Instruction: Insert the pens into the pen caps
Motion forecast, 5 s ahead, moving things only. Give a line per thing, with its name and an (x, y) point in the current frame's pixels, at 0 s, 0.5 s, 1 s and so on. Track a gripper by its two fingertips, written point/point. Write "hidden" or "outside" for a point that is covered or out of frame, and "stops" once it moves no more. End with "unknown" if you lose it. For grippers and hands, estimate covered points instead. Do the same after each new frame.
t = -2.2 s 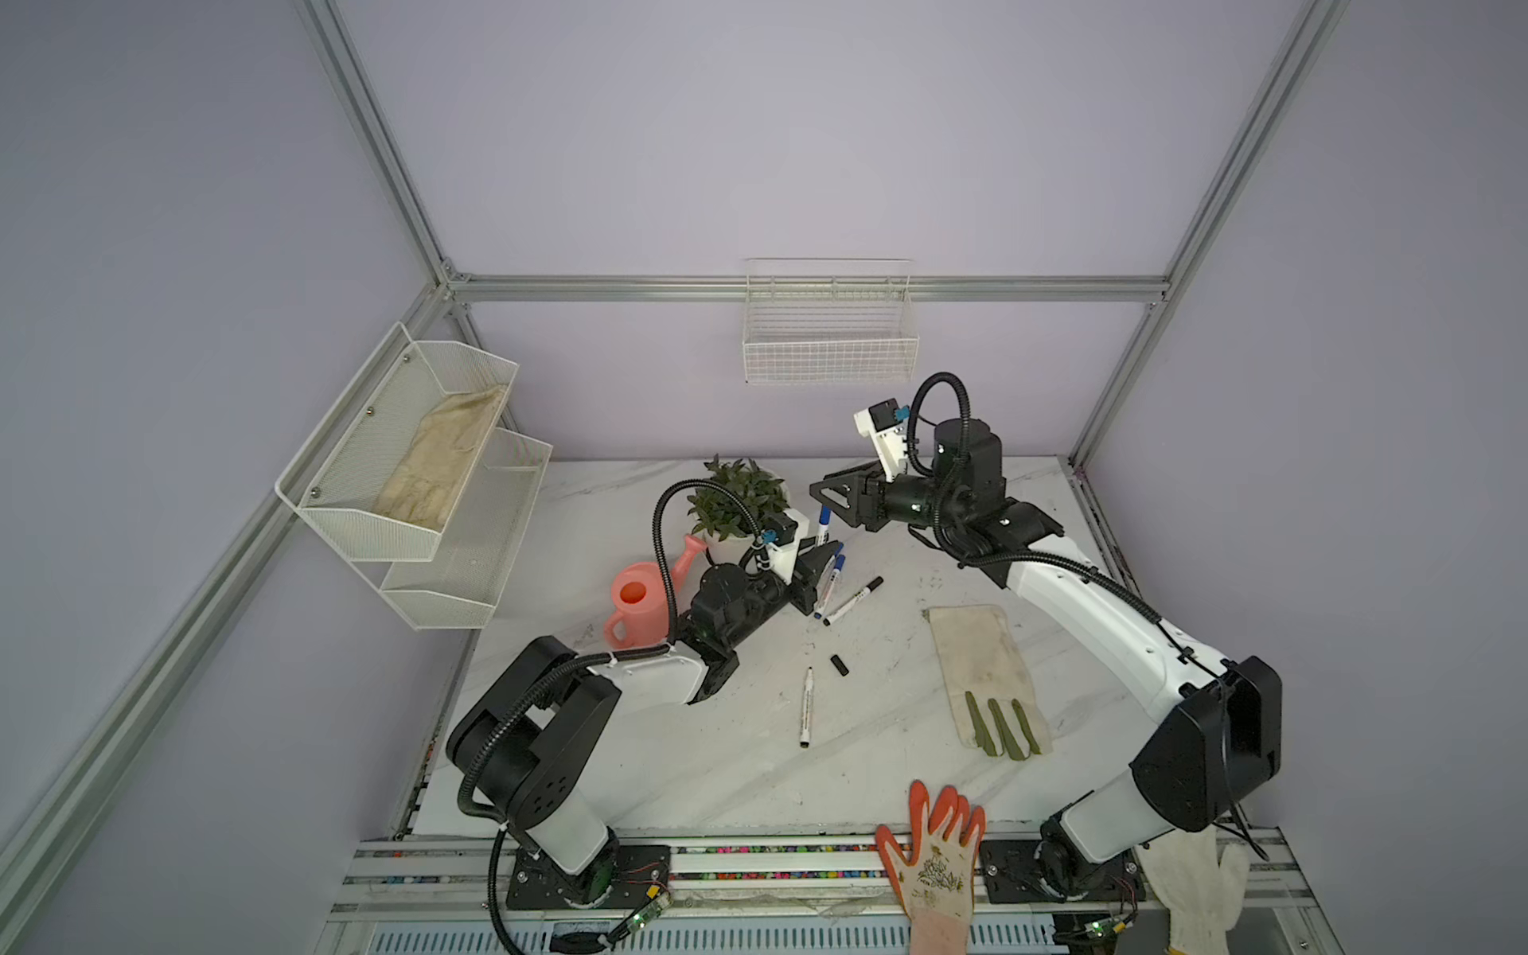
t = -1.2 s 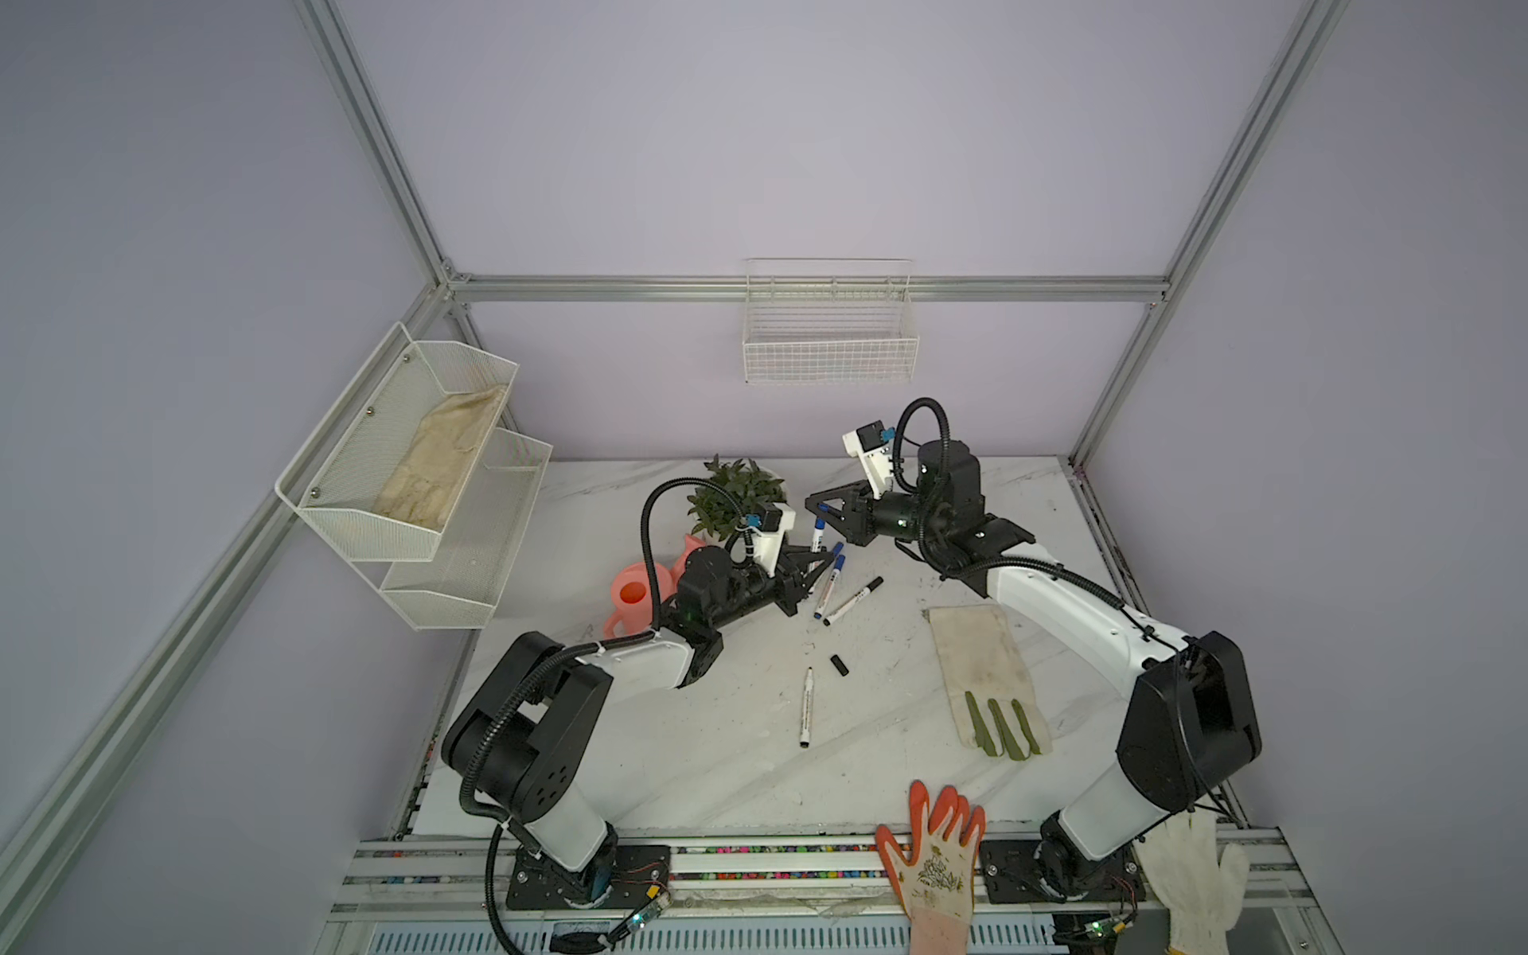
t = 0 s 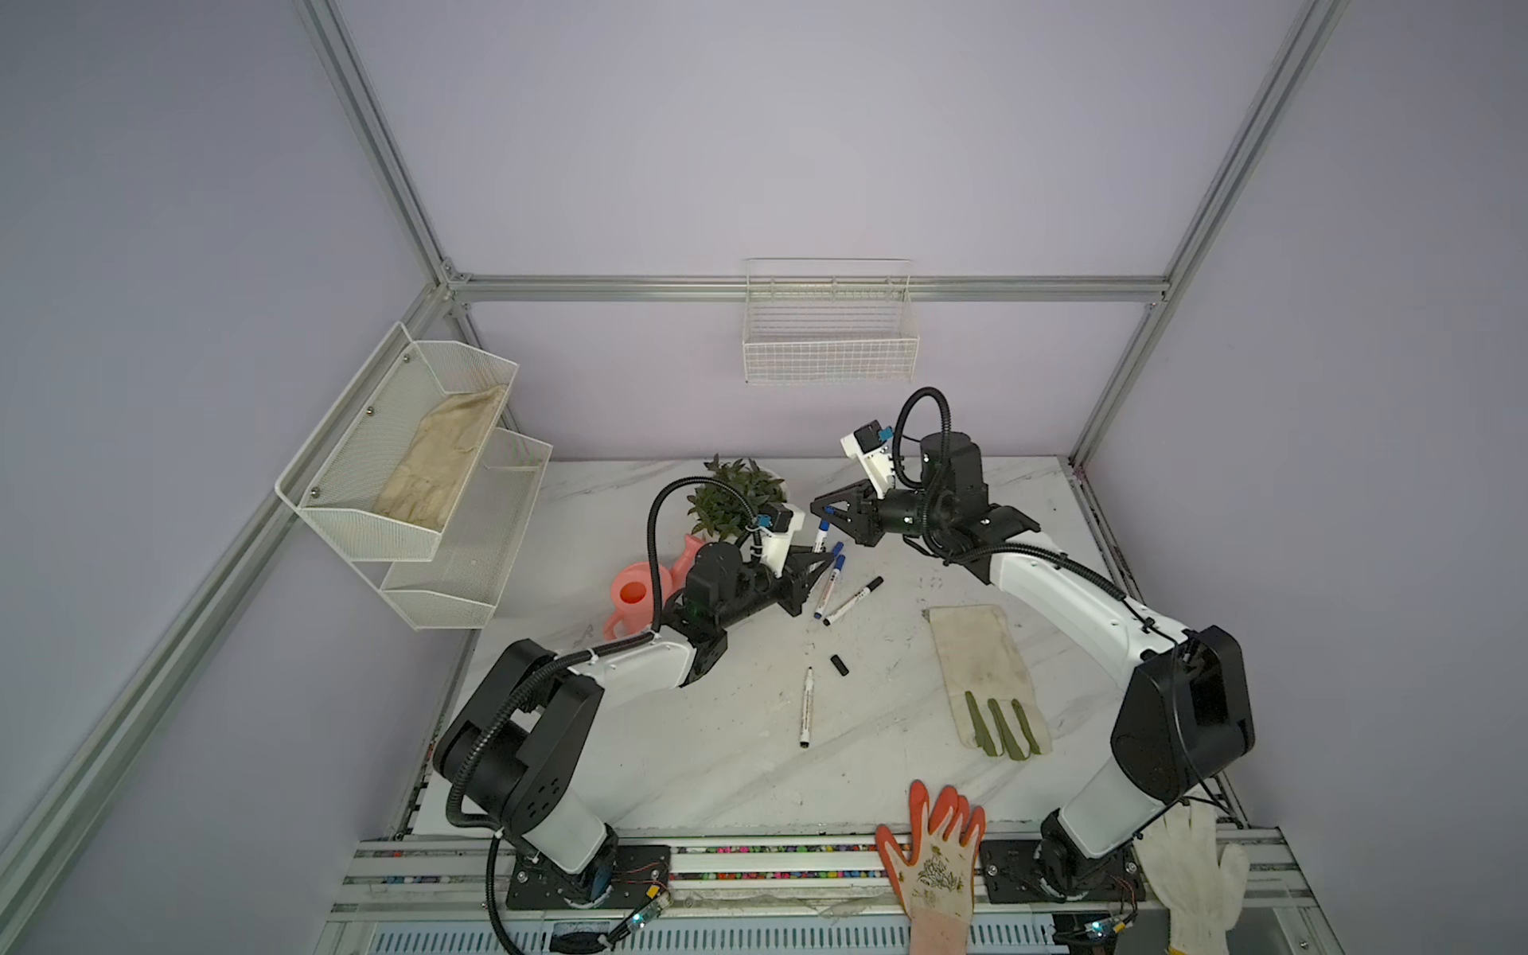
white marker with blue cap: (819, 542) (817, 531) (810, 528) (813, 536) (828, 536) (830, 540) (824, 550) (829, 570) (861, 605) (871, 615) (877, 622)
robot's left gripper: (823, 546)/(828, 549) (825, 532)/(829, 535) (816, 525)/(820, 530) (818, 535)/(823, 539) (838, 533)/(842, 536) (837, 566)/(841, 569) (828, 558)/(833, 561) (829, 584)/(834, 587) (858, 627)/(862, 631) (867, 620)/(873, 627) (865, 612)/(880, 627)
robot's right gripper: (812, 517)/(815, 514) (812, 504)/(816, 501) (809, 507)/(813, 503) (809, 517)/(813, 513) (827, 506)/(831, 503) (826, 531)/(829, 529) (816, 537)/(829, 535) (868, 475)/(884, 476) (885, 486)/(901, 493) (892, 491)/(907, 497) (896, 492)/(910, 498)

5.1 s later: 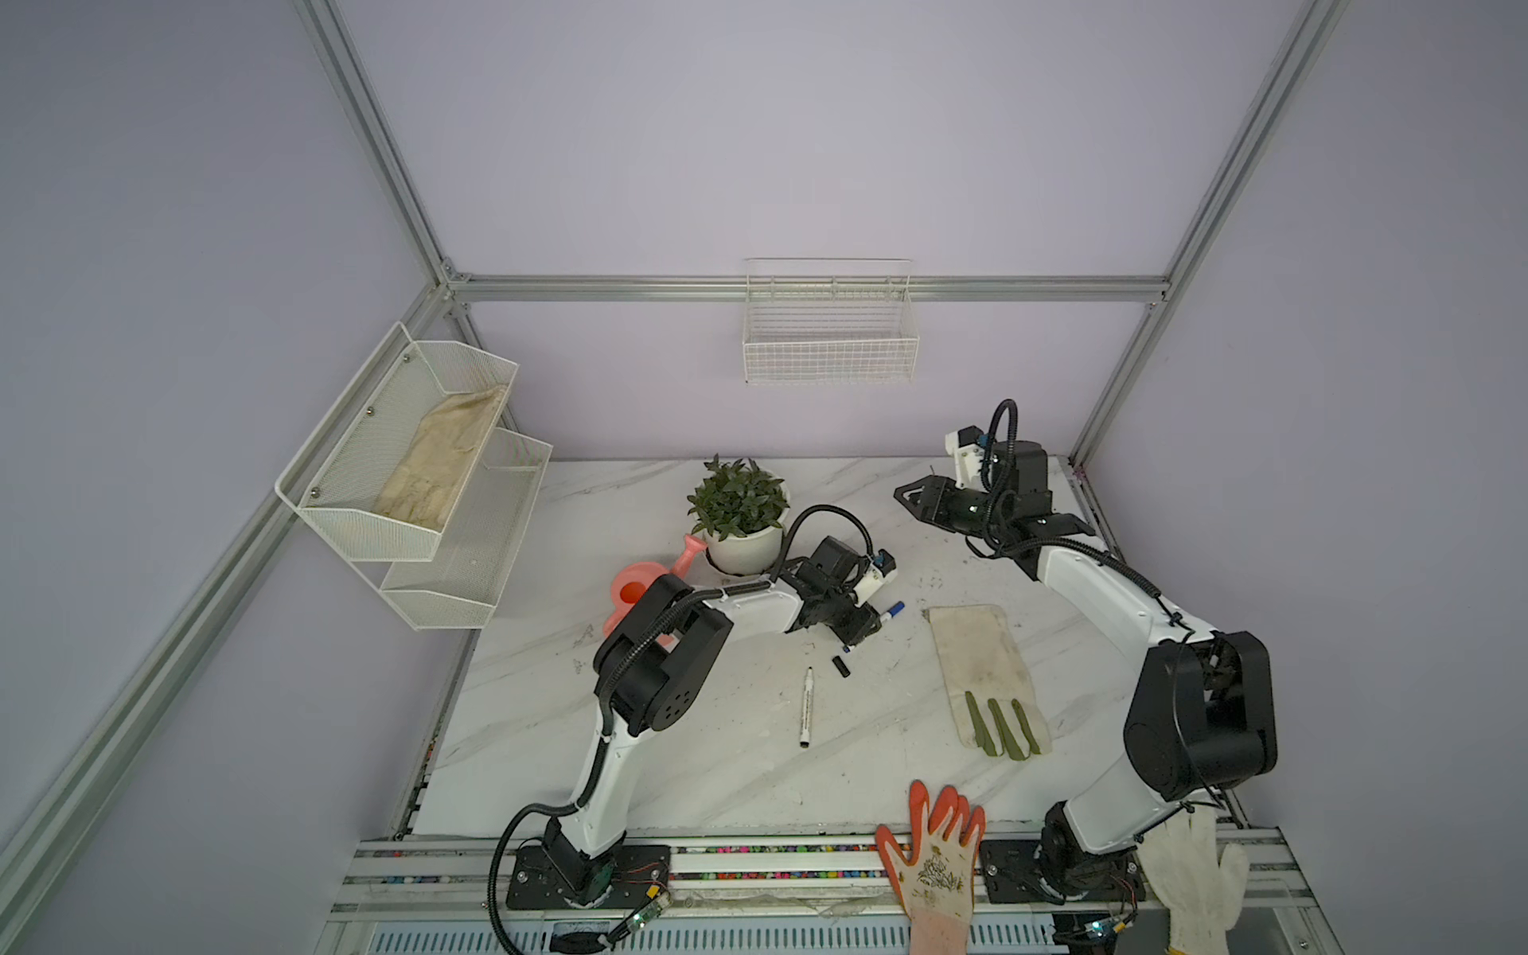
white marker with black tip: (807, 707) (807, 707) (807, 707) hidden hidden hidden hidden (743, 692) (755, 696) (765, 662) (793, 591)
robot's left gripper: (864, 611)/(880, 627) (820, 622)/(844, 649) (779, 677)/(807, 703) (772, 685)/(787, 698) (731, 690)/(763, 717) (718, 678)/(749, 712) (748, 678)/(771, 699) (760, 683)/(767, 688) (770, 662)/(795, 677) (755, 698)/(758, 700) (790, 626)/(794, 627)
robot's right gripper: (896, 492)/(910, 498) (898, 494)/(913, 499) (900, 498)/(915, 504) (900, 498)/(915, 504) (901, 499)/(915, 504) (901, 501)/(916, 506) (902, 505)/(916, 510) (902, 506)/(916, 512) (902, 509)/(916, 514) (902, 509)/(916, 514) (845, 540)/(860, 540)

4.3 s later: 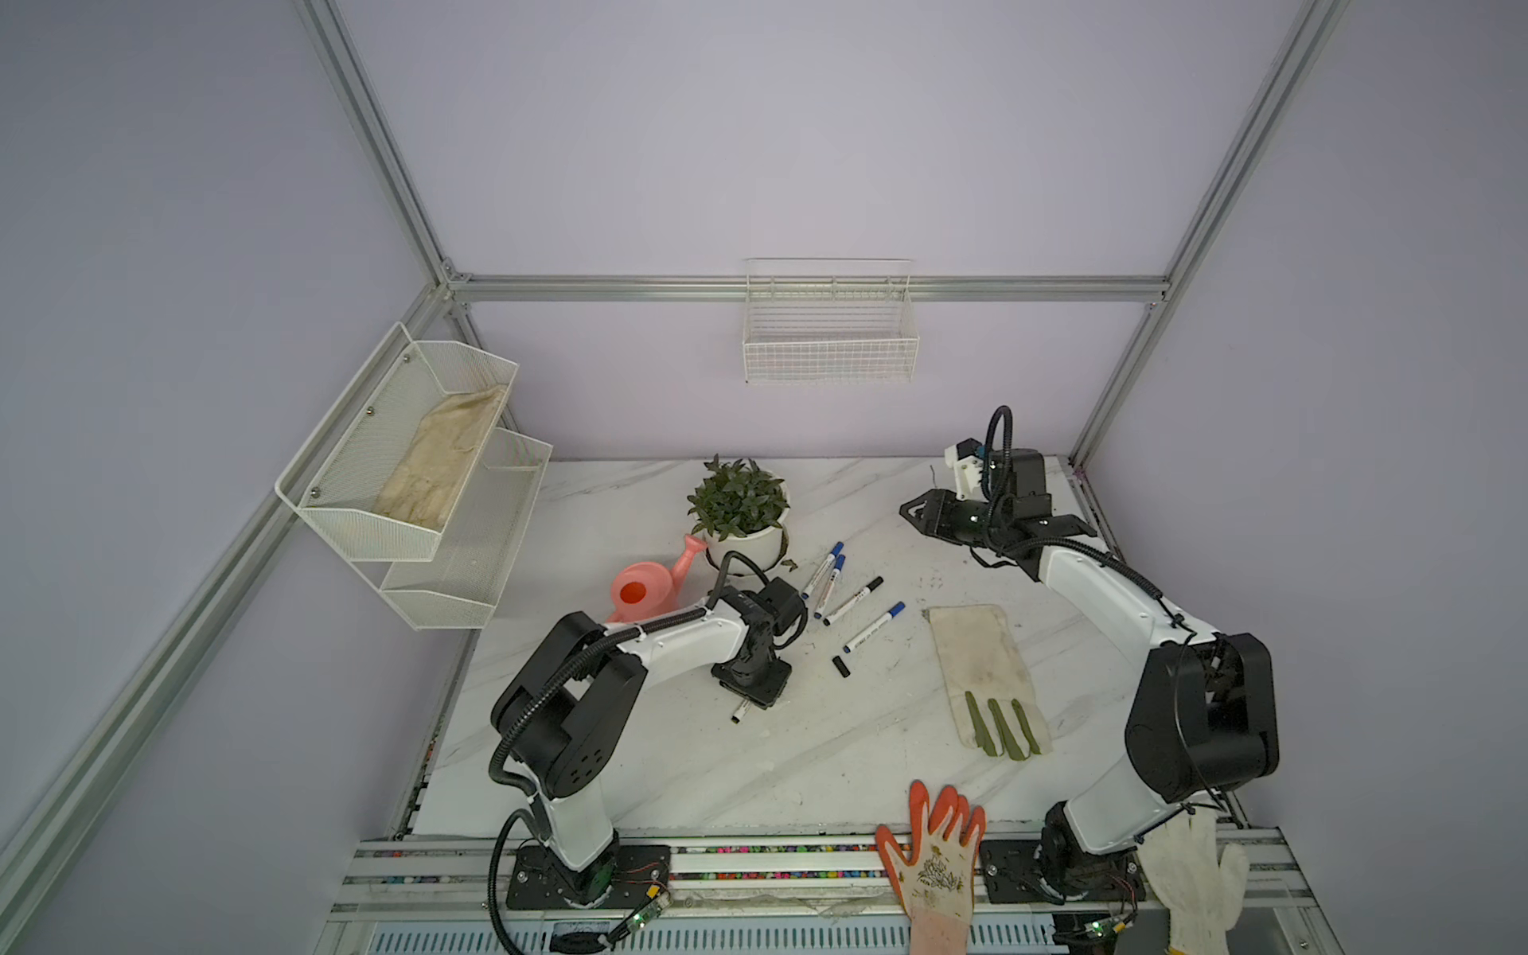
white marker with black tip: (752, 695) (780, 624) (808, 554) (817, 540) (828, 541) (832, 543) (800, 537) (764, 527) stops
robot's left gripper: (749, 692)/(768, 701) (763, 684)/(767, 686) (813, 578)/(816, 578) (819, 554)/(823, 555) (837, 563)/(841, 564) (840, 568)/(852, 573) (830, 565)/(835, 566) (764, 551)/(770, 551) stops
robot's right gripper: (902, 509)/(916, 514) (897, 512)/(912, 517) (819, 554)/(833, 552) (818, 543)/(832, 542) (814, 532)/(818, 532) (813, 527)/(817, 527) (814, 533)/(825, 532) (830, 643)/(845, 638) (831, 666)/(846, 660) (859, 668)/(866, 666) (845, 642)/(850, 637)

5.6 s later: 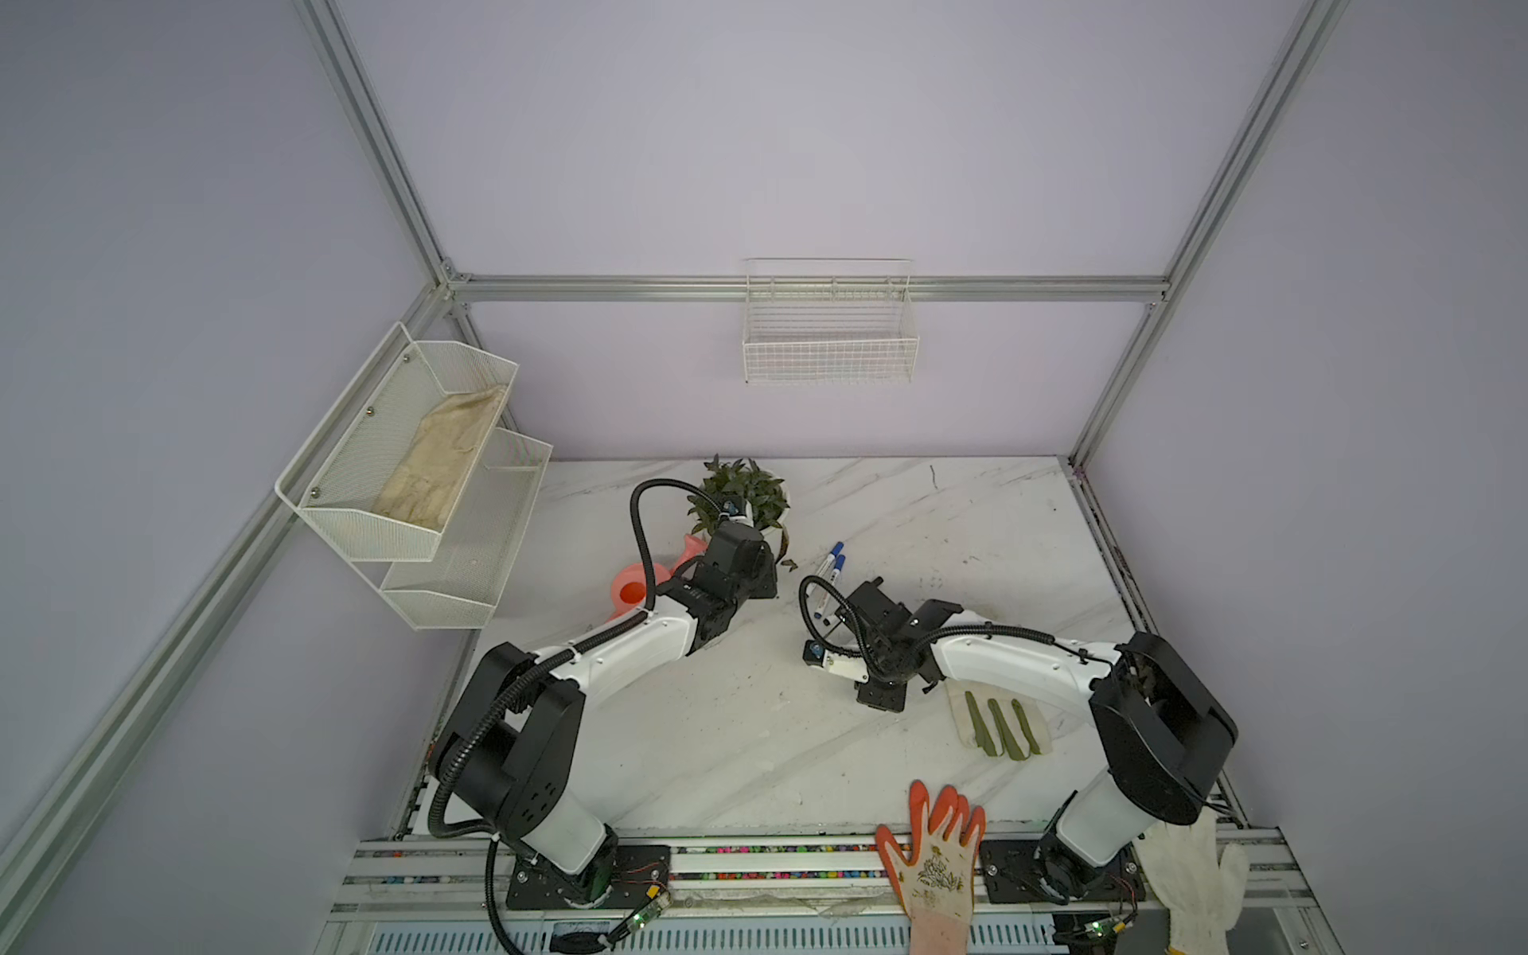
black pen cap: hidden hidden hidden hidden hidden hidden (878, 669) (907, 688) hidden hidden hidden
robot's right gripper: (866, 690)/(867, 680) (841, 679)/(852, 659) (843, 702)/(852, 698) (864, 702)/(884, 703) (857, 663)/(881, 666) (850, 640)/(875, 640) (862, 652)/(887, 650) (884, 665)/(911, 663) (907, 696)/(936, 695) (915, 676)/(933, 677) (896, 635)/(897, 636)

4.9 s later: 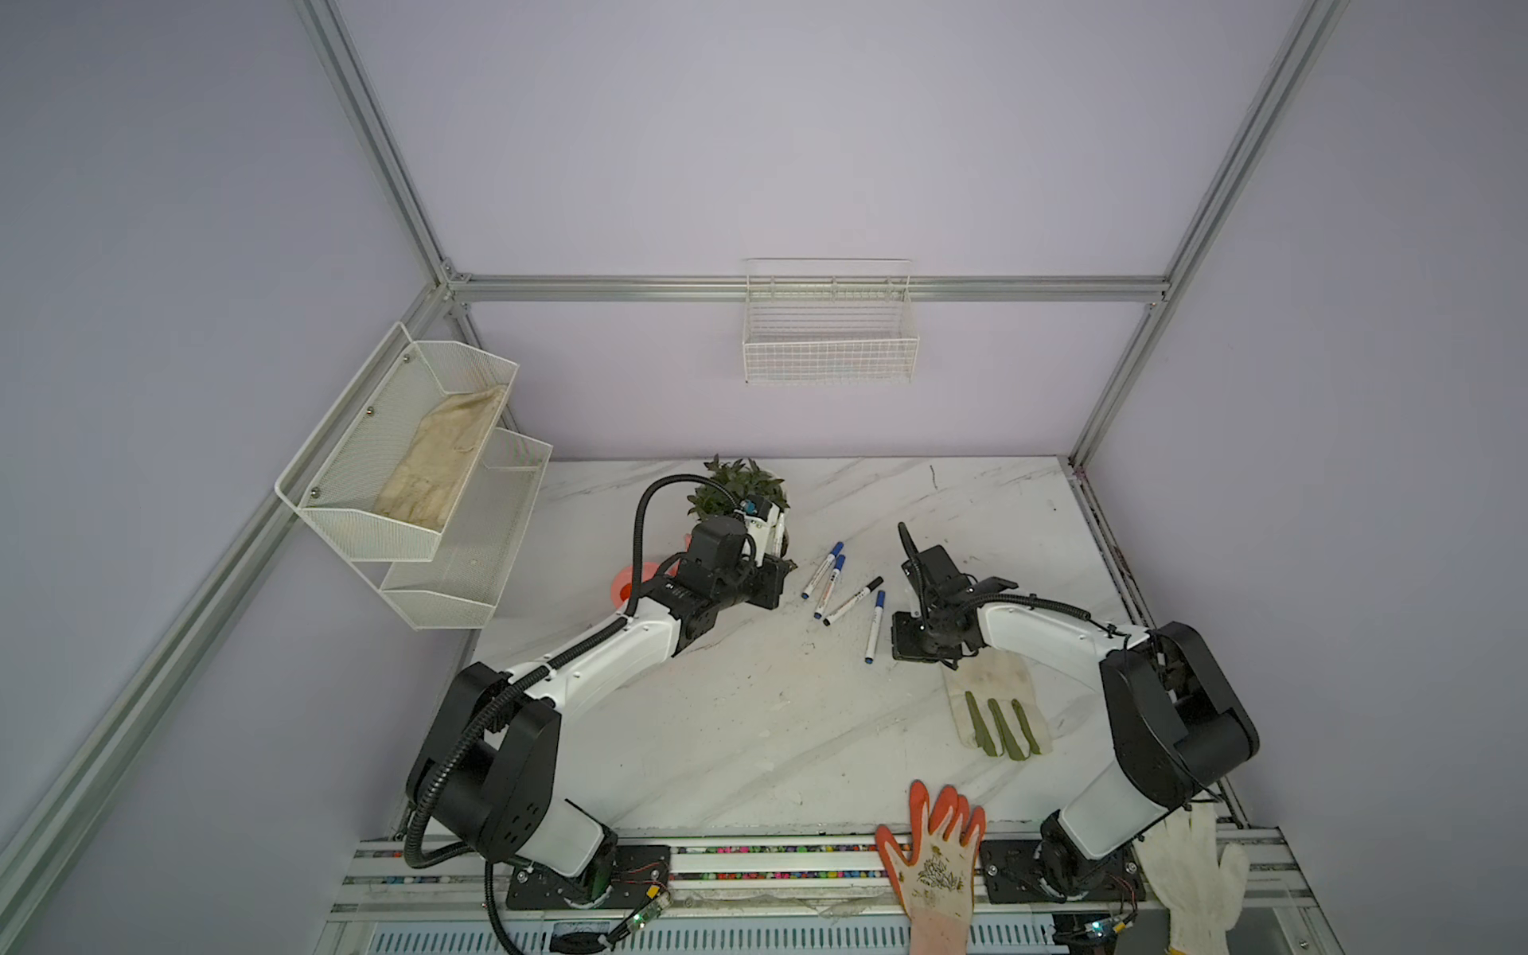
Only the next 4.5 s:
white marker with black tip: (773, 540) (773, 563) (788, 580) (790, 611) hidden (721, 618) stops
robot's left gripper: (781, 566)/(786, 568) (780, 589)/(785, 590) (791, 605)/(796, 607) (767, 641)/(772, 643) (723, 618)/(759, 626) (649, 571)/(712, 567) (567, 567)/(632, 552) stops
robot's right gripper: (902, 648)/(903, 648) (883, 615)/(885, 615) (885, 601)/(888, 601) (936, 573)/(940, 574) (988, 557)/(999, 562) (1015, 557)/(1067, 576) (973, 539)/(1029, 545) stops

